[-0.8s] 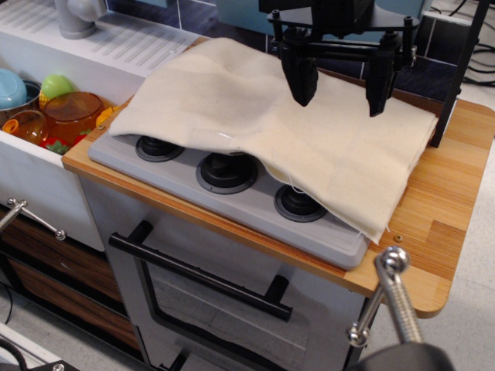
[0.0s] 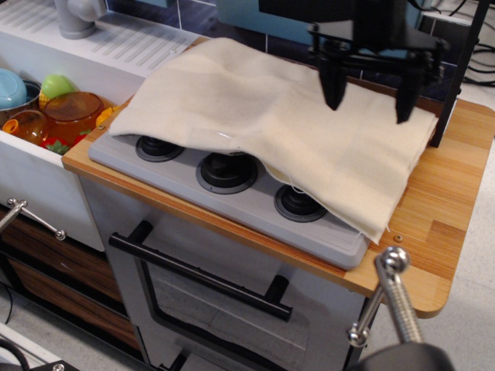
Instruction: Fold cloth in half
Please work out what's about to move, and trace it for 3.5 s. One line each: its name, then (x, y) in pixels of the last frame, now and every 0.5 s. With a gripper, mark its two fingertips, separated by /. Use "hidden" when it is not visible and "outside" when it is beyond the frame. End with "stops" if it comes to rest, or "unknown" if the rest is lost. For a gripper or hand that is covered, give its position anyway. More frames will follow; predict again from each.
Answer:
cream cloth: (282, 124) (282, 124) (282, 124) (278, 123) (261, 112) (240, 104) (217, 97) (198, 92)
black robot gripper: (334, 109)/(401, 122) (348, 128)/(408, 148) (363, 147)/(416, 173) (368, 155)/(405, 172) (337, 112)/(362, 114) (272, 75)/(297, 77) (191, 50)/(221, 59) (125, 30)/(161, 45)

